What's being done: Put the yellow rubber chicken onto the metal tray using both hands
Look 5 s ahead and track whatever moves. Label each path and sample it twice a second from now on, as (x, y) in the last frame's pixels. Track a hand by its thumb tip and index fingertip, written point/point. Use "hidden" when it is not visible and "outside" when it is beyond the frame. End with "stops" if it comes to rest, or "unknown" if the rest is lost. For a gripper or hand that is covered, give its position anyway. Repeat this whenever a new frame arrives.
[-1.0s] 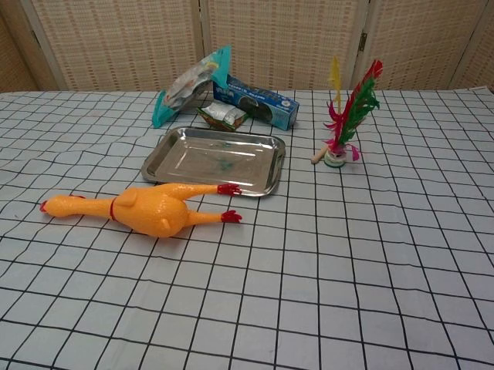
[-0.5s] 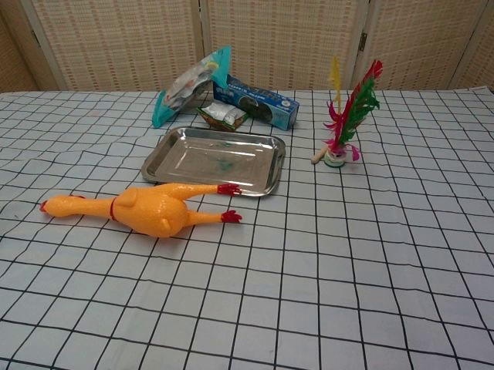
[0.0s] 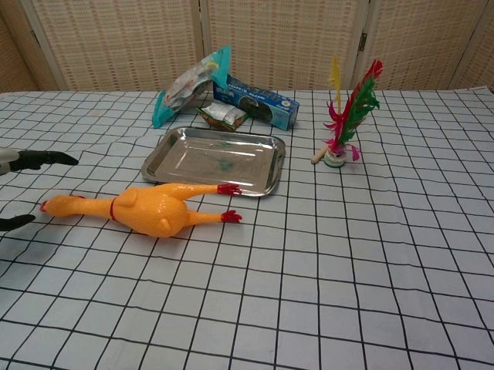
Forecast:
yellow rubber chicken: (146, 209) (146, 209) (154, 228) (158, 188) (164, 166) (177, 146) (177, 144) (185, 146) (180, 134) (173, 135) (173, 135)
left robot hand: (35, 217)/(78, 163) (83, 235)/(124, 185) (115, 230)/(147, 186) (115, 194)/(127, 165) (123, 177)/(132, 147) (139, 157)/(147, 129) (139, 155)/(147, 126) (147, 156)/(155, 128) (144, 150)/(150, 120) (135, 147)/(141, 119) (136, 144)/(142, 116)
right robot hand: outside outside outside outside (468, 129)/(418, 34) (266, 135)/(223, 67) (238, 183)/(211, 119) (216, 172)/(205, 120) (212, 158)/(201, 107) (223, 170)/(193, 106) (209, 160)/(195, 107)

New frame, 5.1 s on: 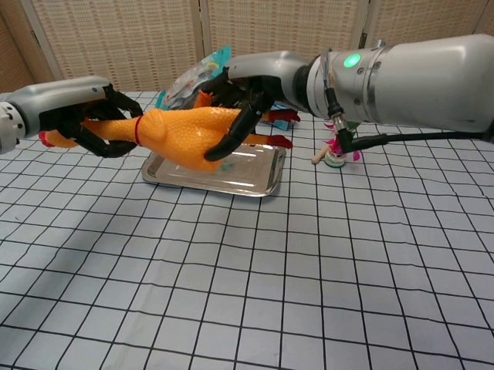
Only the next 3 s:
yellow rubber chicken: (174, 135) (178, 133) (186, 130) (193, 134) (208, 146) (210, 154) (207, 165)
metal tray: (216, 162) (216, 162) (216, 162) (220, 162) (226, 162) stops
left robot hand: (137, 143)/(143, 115) (137, 143)/(142, 117) (137, 138)/(138, 116) (148, 144)/(155, 118) (166, 157)/(183, 124) (159, 147)/(182, 106) (142, 128)/(170, 78)
right robot hand: (205, 156)/(195, 107) (212, 154)/(201, 106) (278, 121)/(254, 53) (328, 96)/(300, 22) (357, 91)/(333, 26) (381, 88)/(354, 18) (410, 83)/(377, 3)

